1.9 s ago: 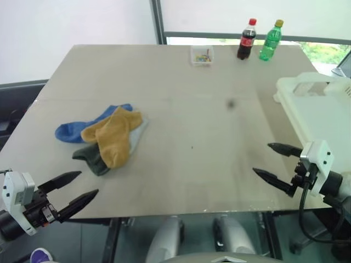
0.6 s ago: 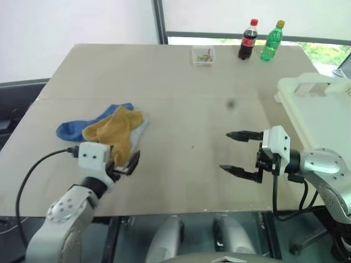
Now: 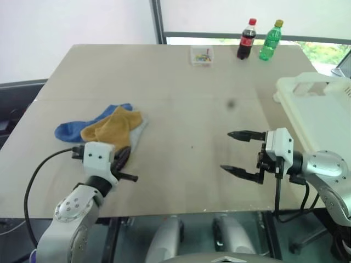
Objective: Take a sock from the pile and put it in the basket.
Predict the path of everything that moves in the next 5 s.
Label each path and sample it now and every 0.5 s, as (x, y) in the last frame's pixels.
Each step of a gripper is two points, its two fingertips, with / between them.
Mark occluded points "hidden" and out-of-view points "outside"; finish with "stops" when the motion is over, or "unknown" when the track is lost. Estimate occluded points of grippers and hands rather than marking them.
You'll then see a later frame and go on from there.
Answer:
mustard yellow sock: (114, 138) (114, 138) (115, 138) (128, 139) (169, 151) (185, 158) (188, 155) (189, 152) (193, 151) (202, 155) (211, 159)
left gripper: (126, 147)/(130, 147) (122, 150)/(126, 150) (120, 149)/(124, 148) (135, 146)/(138, 147) (175, 159)/(178, 161) (174, 162)/(177, 165) (180, 154)/(182, 167) (167, 156)/(173, 163) (164, 156)/(170, 159) (164, 152)/(173, 157) (165, 147)/(176, 155)
right gripper: (228, 134)/(220, 166) (226, 131)/(219, 163) (230, 130)/(222, 162) (234, 131)/(224, 162) (236, 129)/(225, 160) (239, 130)/(226, 160) (231, 136)/(217, 158) (216, 137)/(207, 150) (214, 139)/(208, 145) (225, 138)/(218, 147) (237, 137)/(228, 149)

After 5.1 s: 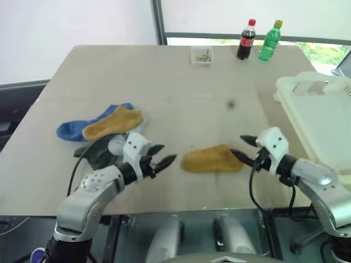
mustard yellow sock: (112, 124) (112, 124) (112, 124) (112, 124) (112, 124) (112, 124) (112, 124) (118, 124) (126, 123) (121, 122) (121, 122)
blue sock: (92, 124) (92, 124) (92, 124) (92, 124) (92, 124) (92, 124) (92, 124) (100, 123) (110, 121) (107, 121) (106, 121)
light gray sock: (128, 136) (128, 136) (128, 136) (128, 136) (128, 136) (128, 136) (128, 136) (132, 135) (137, 133) stops
left gripper: (165, 146)/(177, 155) (129, 118)/(148, 121) (123, 113)/(143, 114) (124, 111)/(144, 111) (129, 112)/(145, 110) (135, 114)/(140, 114) (131, 115)/(147, 114) (140, 115)/(148, 114) (148, 115)/(152, 115) (132, 114)/(147, 113) (134, 114)/(147, 113)
right gripper: (240, 136)/(230, 150) (238, 116)/(223, 140) (237, 112)/(221, 137) stops

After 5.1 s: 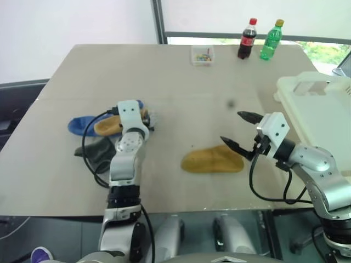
mustard yellow sock: (121, 122) (121, 121) (134, 119) (134, 119) (136, 119) (145, 120) (160, 121) (163, 120) (152, 118) (150, 117) (129, 118)
blue sock: (106, 121) (106, 121) (106, 121) (106, 121) (106, 121) (106, 121) (106, 121) (104, 121) (96, 122) (89, 122) (86, 123)
light gray sock: (135, 131) (136, 131) (136, 134) (136, 135) (137, 135) (142, 135) (151, 135) (153, 134) (143, 133) (141, 132) (124, 134)
dark green sock: (98, 155) (98, 155) (98, 155) (98, 155) (98, 155) (98, 155) (98, 155) (96, 155) (90, 156) (86, 157) (84, 158)
left gripper: (135, 114)/(148, 113) (138, 110)/(142, 110) (157, 107)/(161, 107) (164, 110)/(182, 108) (159, 112)/(169, 111) (170, 114)/(173, 114) (184, 116)/(187, 116) (183, 115)/(187, 116) (173, 110)/(176, 110) (170, 109)/(174, 109) (145, 106)/(149, 106)

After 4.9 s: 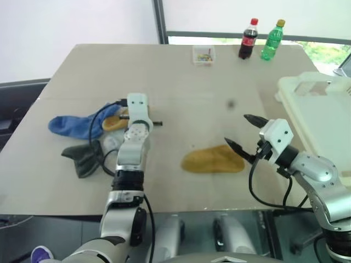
mustard yellow sock: (127, 119) (135, 116) (156, 113) (189, 116) (203, 121) (202, 121) (202, 122) stops
light gray sock: (124, 134) (126, 134) (140, 128) (166, 124) (177, 127) (177, 128) (178, 129) (179, 130) (178, 131) stops
left gripper: (143, 106)/(147, 106) (152, 106)/(156, 107) (178, 111)/(182, 112) (208, 123)/(211, 124) (222, 126)/(225, 128) (222, 124)/(226, 126) (221, 126)/(226, 128) (191, 115)/(202, 122) (180, 120)/(188, 125) (170, 124)/(176, 127) (160, 128)/(163, 129)
right gripper: (243, 115)/(224, 138) (242, 114)/(224, 137) (242, 114)/(223, 136) (244, 116)/(224, 139) (246, 119)/(227, 136) (243, 118)/(224, 134) (238, 119)/(221, 134) (203, 119)/(196, 128) (203, 125)/(199, 129) (212, 125)/(208, 129) (220, 125)/(217, 128)

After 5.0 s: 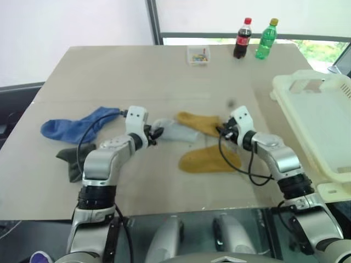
mustard yellow sock: (212, 160) (212, 160) (212, 160) (212, 160) (212, 160) (212, 160) (212, 160) (212, 160) (215, 162) (220, 163) (225, 164)
mustard yellow sock: (200, 123) (197, 127) (195, 132) (198, 133) (205, 130) (208, 145) (212, 156) (213, 157) (213, 158) (219, 160) (224, 161)
light gray sock: (175, 131) (140, 109) (133, 109) (135, 110) stops
left gripper: (160, 128)/(163, 129) (130, 101)/(134, 103) (147, 109)/(152, 111) (173, 130)/(176, 132) (188, 129)/(191, 130) (189, 149)/(192, 151) (194, 158)/(197, 159) (172, 157)/(183, 161) (190, 162)/(193, 164) (212, 155)/(215, 157) (234, 147)/(237, 149)
right gripper: (220, 125)/(217, 128) (218, 128)/(215, 130) (216, 132)/(213, 135) (219, 133)/(216, 135) (222, 128)/(219, 130) (234, 140)/(230, 143) (236, 154)/(233, 157) (242, 146)/(237, 153) (227, 159)/(224, 162) (230, 162)/(227, 165) (234, 164)/(231, 168)

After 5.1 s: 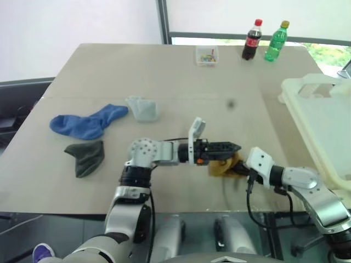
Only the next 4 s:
mustard yellow sock: (226, 164) (230, 166) (228, 163) (226, 167) (221, 171) (240, 130) (300, 95) (308, 100) (304, 100)
mustard yellow sock: (225, 162) (230, 164) (227, 161) (226, 165) (221, 169) (240, 129) (300, 94) (308, 99) (305, 98)
left gripper: (238, 146)/(241, 148) (239, 148)/(244, 151) (196, 135)/(202, 144) (189, 144)/(198, 162) (184, 155)/(189, 178) (191, 150)/(196, 174) (208, 118)/(220, 139) (207, 106)/(221, 124) (181, 112)/(196, 127)
right gripper: (235, 165)/(232, 169) (235, 155)/(232, 162) (243, 132)/(224, 145) (241, 155)/(224, 165) (223, 168)/(219, 170) (242, 127)/(240, 129) (305, 92)/(302, 95) (314, 97)/(311, 100) (296, 105)/(280, 116)

